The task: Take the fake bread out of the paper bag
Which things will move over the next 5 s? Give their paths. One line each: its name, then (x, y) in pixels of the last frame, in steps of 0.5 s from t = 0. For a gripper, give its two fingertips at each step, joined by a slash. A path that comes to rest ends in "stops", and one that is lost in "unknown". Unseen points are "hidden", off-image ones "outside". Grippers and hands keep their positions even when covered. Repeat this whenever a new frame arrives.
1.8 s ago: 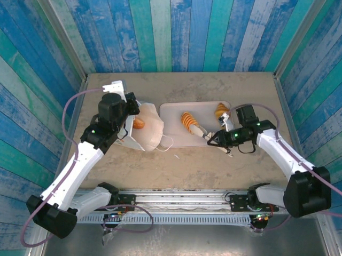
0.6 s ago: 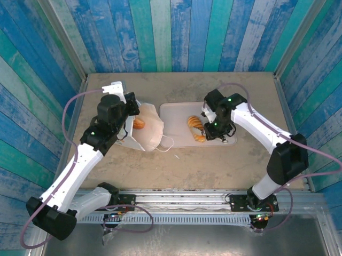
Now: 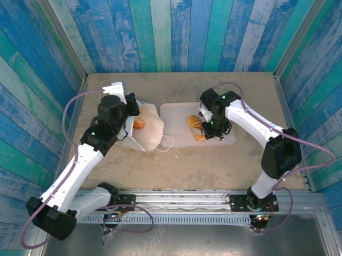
tongs with white tips: (208, 134) (211, 125) (213, 123) (214, 123) (213, 122) (213, 121) (213, 119) (209, 114) (177, 136) (167, 138) (161, 136)
striped bread loaf: (197, 129) (204, 119) (207, 117) (208, 116) (208, 115) (208, 114) (208, 114) (208, 114) hidden (208, 114) (208, 114)
robot's left gripper: (133, 94)/(133, 94) (134, 94)/(134, 94) (136, 94)/(136, 94) (136, 94)/(136, 94) (136, 94)/(136, 94) (137, 94)/(137, 94) (137, 94)/(137, 94) (136, 97)/(136, 97) (136, 97)/(136, 97) (139, 98)/(139, 98) (141, 98)/(141, 98)
robot's right gripper: (207, 138)/(214, 135) (209, 129)/(216, 127) (212, 126)/(221, 125) (212, 126)/(220, 125) (211, 124)/(219, 123) (211, 123)/(219, 122) (211, 122)/(220, 120) (206, 118)/(213, 116) (179, 142)/(183, 135) (171, 143)/(174, 135) (165, 139)/(168, 131)

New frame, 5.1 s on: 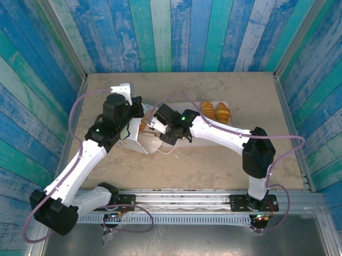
paper bag: (135, 127) (135, 127) (134, 127) (131, 124) (130, 122) stops
tongs with white tips: (160, 135) (156, 134) (160, 133) (161, 130) (169, 131) (189, 136) (203, 140) (207, 143) (207, 139) (201, 136) (197, 138)
round brown bun: (137, 124) (138, 125) (139, 126) (139, 121) (147, 119) (166, 122) (179, 126) (183, 131) (185, 133) stops
robot's left gripper: (140, 98)/(140, 98) (140, 98)/(140, 98) (139, 96)/(139, 96) (137, 96)/(137, 96) (132, 96)/(132, 96) (136, 95)/(136, 95) (136, 97)/(136, 97) (135, 97)/(135, 97) stops
robot's right gripper: (164, 139)/(168, 131) (160, 137)/(163, 130) (162, 138)/(165, 133) (164, 132)/(167, 130) (161, 133)/(164, 131) (185, 140)/(188, 138) (202, 144)/(205, 144) (205, 147)/(209, 148) (209, 142)/(216, 143) (199, 142)/(207, 137) (195, 142)/(204, 136)

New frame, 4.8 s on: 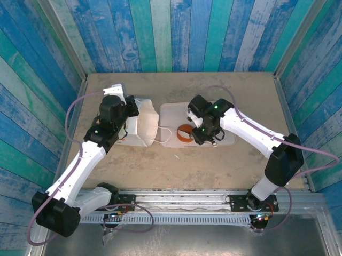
paper bag: (128, 122) (128, 122) (128, 122) (128, 122) (128, 122) (128, 122) (128, 122) (128, 122) (124, 125) (121, 129) (121, 129)
tongs with white tips: (197, 138) (198, 139) (205, 140) (216, 141) (228, 142) (229, 143) (230, 141) (227, 133) (197, 128) (168, 150) (155, 147)
round brown bun: (185, 133) (187, 134) (195, 135) (208, 135) (221, 135) (222, 134) (223, 135) (223, 135) (223, 135) hidden (223, 135)
robot's left gripper: (133, 97)/(133, 97) (133, 97)/(133, 97) (133, 97)/(133, 97) (133, 97)/(133, 97) (133, 97)/(133, 97) (134, 97)/(134, 97) (134, 97)/(134, 97) (134, 98)/(134, 98) (125, 102)/(125, 102) (124, 107)/(124, 107) (124, 107)/(124, 107)
robot's right gripper: (197, 142)/(206, 136) (195, 143)/(203, 138) (211, 146)/(219, 143) (222, 146)/(232, 143) (226, 146)/(236, 143) (228, 146)/(239, 144) (228, 144)/(239, 142) (224, 136)/(234, 134) (196, 135)/(202, 131) (171, 156)/(175, 150) (154, 152)/(159, 147)

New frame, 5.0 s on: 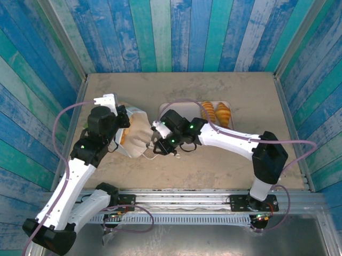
tongs with white tips: (155, 147) (147, 141) (138, 135) (134, 132) (144, 131) (158, 133) (178, 135) (198, 137) (199, 141) (197, 142) (194, 138)
pale golden pastry: (125, 131) hidden hidden hidden (139, 121) (143, 121) (160, 119) (184, 120) (187, 127) (182, 130) (182, 127)
orange baguette: (122, 133) hidden hidden hidden hidden hidden (130, 129) stops
robot's left gripper: (124, 107)/(124, 107) (128, 105)/(128, 105) (131, 104)/(131, 104) (132, 105)/(132, 105) (131, 105)/(131, 105) (132, 103)/(132, 103) (131, 103)/(131, 103) (129, 102)/(129, 102) stops
robot's right gripper: (155, 152)/(160, 148) (142, 145)/(148, 144) (137, 140)/(144, 141) (134, 136)/(140, 137) (142, 135)/(146, 134) (156, 142)/(160, 139) (177, 141)/(180, 138) (204, 138)/(208, 135) (199, 146)/(204, 142) (197, 153)/(201, 148) (199, 139)/(203, 135)

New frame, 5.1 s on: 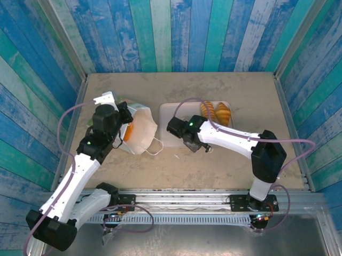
tongs with white tips: (194, 137) (192, 142) (188, 129) (194, 133) (200, 138) (204, 140) (206, 138) (208, 137) (207, 133) (193, 130) (176, 144)
pale golden pastry: (182, 126) (182, 127) (184, 131) (187, 133) (191, 134) (194, 135) (198, 135) (201, 134) stops
robot's left gripper: (125, 103)/(125, 103) (124, 103)/(124, 103) (124, 104)/(124, 104) (124, 104)/(124, 104) (124, 104)/(124, 104) (124, 104)/(124, 104) (125, 104)/(125, 104) (125, 104)/(125, 104) (124, 104)/(124, 104) (118, 107)/(118, 107) (125, 104)/(125, 104)
robot's right gripper: (198, 141)/(202, 137) (191, 150)/(196, 144) (183, 131)/(190, 127) (183, 137)/(189, 133) (195, 143)/(200, 138) (203, 144)/(208, 139) (206, 143)/(211, 138) (205, 142)/(211, 138) (206, 139)/(212, 135) (194, 130)/(199, 125) (179, 151)/(182, 147)

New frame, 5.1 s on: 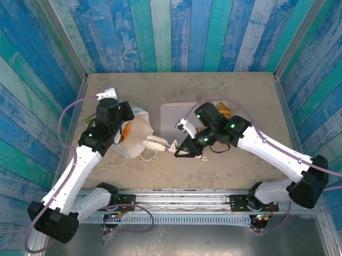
paper bag: (121, 128) (123, 126) (123, 124) (123, 123) (123, 123) (124, 123) (124, 124) (124, 124) (124, 125) (125, 125) (125, 122)
tongs with white tips: (173, 149) (154, 142) (146, 138) (141, 134) (137, 132) (148, 133) (153, 136) (151, 139) (153, 139) (176, 138) (200, 128)
orange baguette: (126, 130) (127, 128) hidden hidden hidden (137, 125) (138, 127) (137, 128) (137, 126) (156, 124) (183, 110)
robot's left gripper: (127, 103)/(127, 103) (133, 100)/(133, 100) (139, 100)/(139, 100) (140, 100)/(140, 100) (138, 102)/(138, 102) (130, 103)/(130, 103) (132, 104)/(132, 104) (132, 103)/(132, 103) (132, 103)/(132, 103) (131, 101)/(131, 101) (125, 101)/(125, 101)
robot's right gripper: (176, 155)/(178, 151) (153, 147)/(158, 145) (147, 143)/(153, 142) (143, 140)/(149, 140) (140, 139)/(145, 139) (148, 137)/(153, 135) (154, 142)/(160, 139) (152, 145)/(158, 142) (154, 144)/(159, 141) (176, 143)/(181, 139) (197, 132)/(203, 129)

